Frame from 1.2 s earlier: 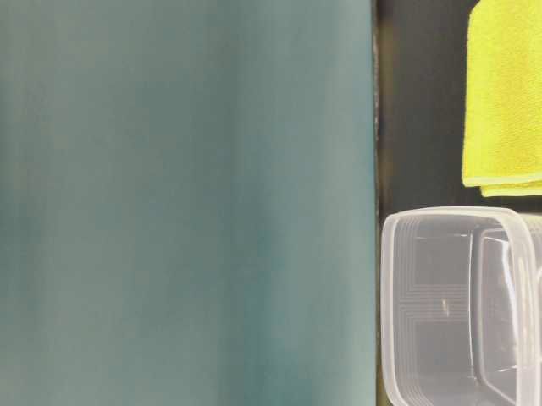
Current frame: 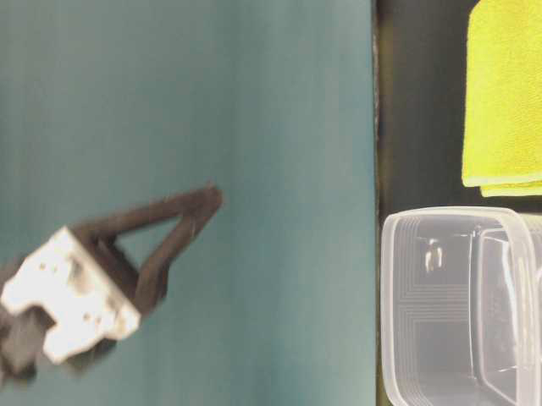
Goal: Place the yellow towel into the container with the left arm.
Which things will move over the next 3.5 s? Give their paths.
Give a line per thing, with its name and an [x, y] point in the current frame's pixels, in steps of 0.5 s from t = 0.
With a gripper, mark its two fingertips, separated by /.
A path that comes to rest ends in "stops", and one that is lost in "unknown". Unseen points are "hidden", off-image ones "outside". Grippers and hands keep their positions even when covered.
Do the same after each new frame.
yellow towel: [506, 96] [506, 96] [506, 96] [460, 109] [339, 143] [305, 191] [338, 249] [370, 307]
black and white gripper: [216, 189]/[220, 200] [403, 99]/[405, 110] [526, 50]/[526, 61] [483, 81]/[483, 90] [327, 137]/[327, 146] [277, 197]/[277, 206] [309, 261]/[309, 271] [341, 325]/[341, 335]

